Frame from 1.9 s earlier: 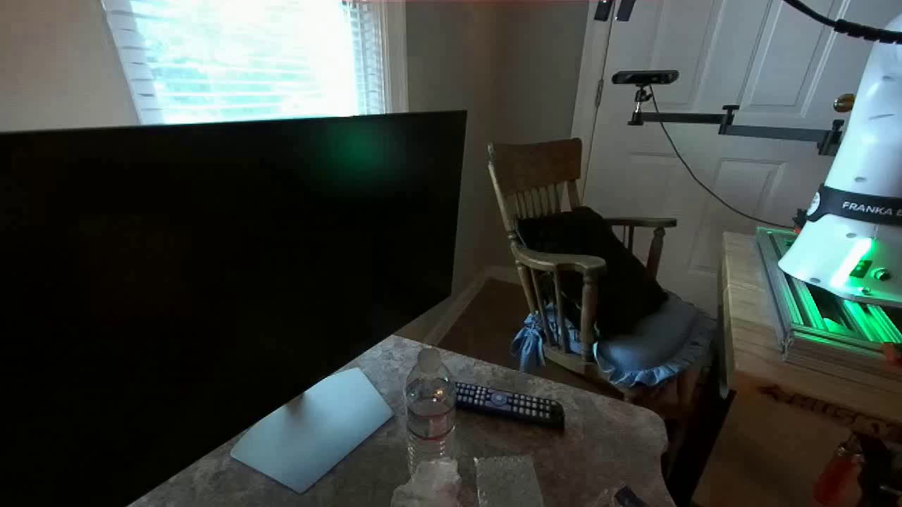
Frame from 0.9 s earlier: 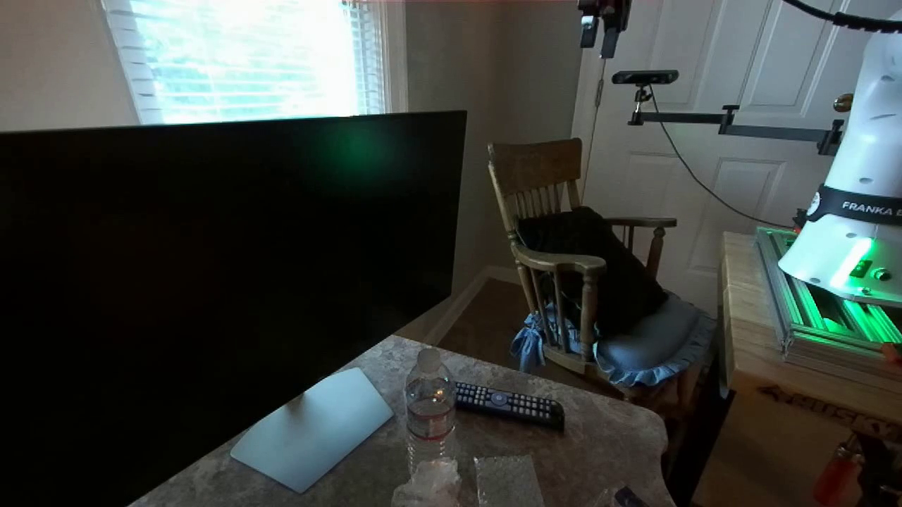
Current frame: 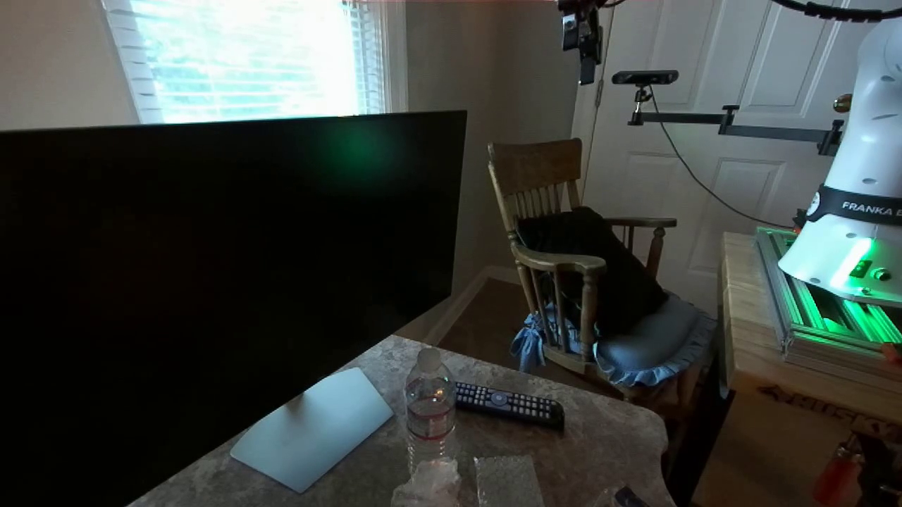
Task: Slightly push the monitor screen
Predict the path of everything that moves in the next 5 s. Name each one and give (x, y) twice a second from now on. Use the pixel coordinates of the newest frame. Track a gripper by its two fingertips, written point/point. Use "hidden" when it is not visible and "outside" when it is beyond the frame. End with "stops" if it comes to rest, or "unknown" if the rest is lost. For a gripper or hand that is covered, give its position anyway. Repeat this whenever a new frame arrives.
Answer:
gripper: (587, 84)/(571, 53) (587, 84)/(571, 53) (583, 86)/(567, 56) (554, 111)/(537, 84) (528, 123)/(522, 111) (511, 110)/(510, 110) (493, 116)/(493, 116) (478, 127)/(478, 127) (465, 124)/(464, 124) stops

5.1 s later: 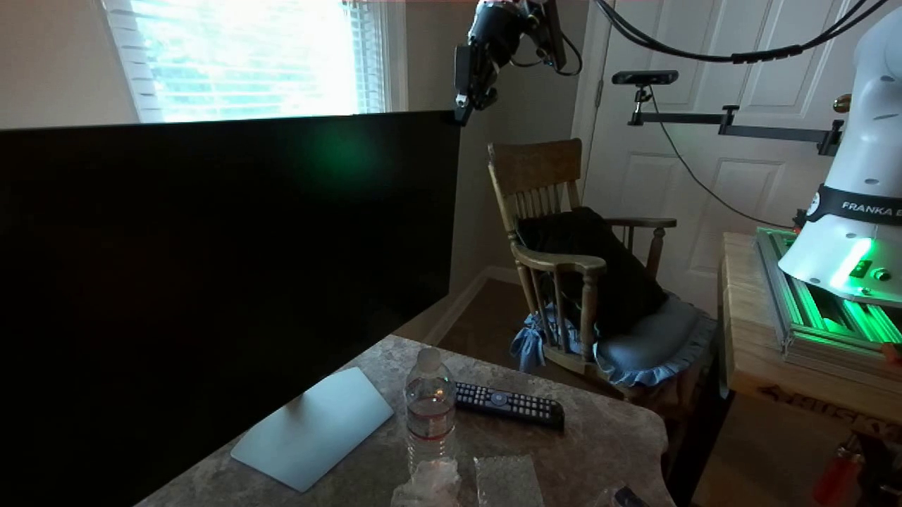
gripper: (460, 126)/(460, 126) (459, 127)/(459, 127) (458, 127)/(458, 127) (454, 126)/(454, 126) (451, 126)/(450, 126) (451, 126)/(450, 126) (443, 124)/(443, 124) (439, 124)/(439, 124) (438, 124)/(438, 124) (434, 122)/(434, 122) (429, 119)/(429, 119)

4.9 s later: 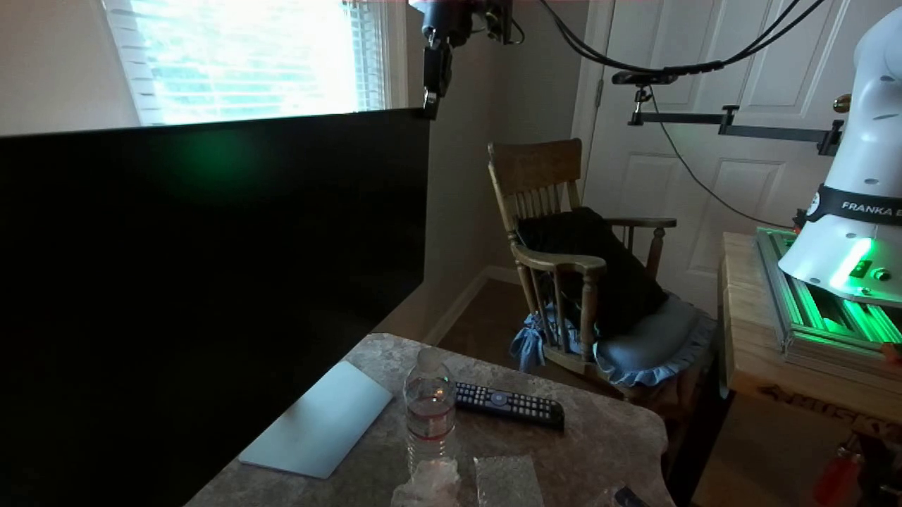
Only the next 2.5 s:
gripper: (430, 120)/(430, 120) (426, 119)/(426, 119) (444, 113)/(444, 113) (490, 77)/(489, 77) (519, 39)/(514, 29) (542, 12)/outside

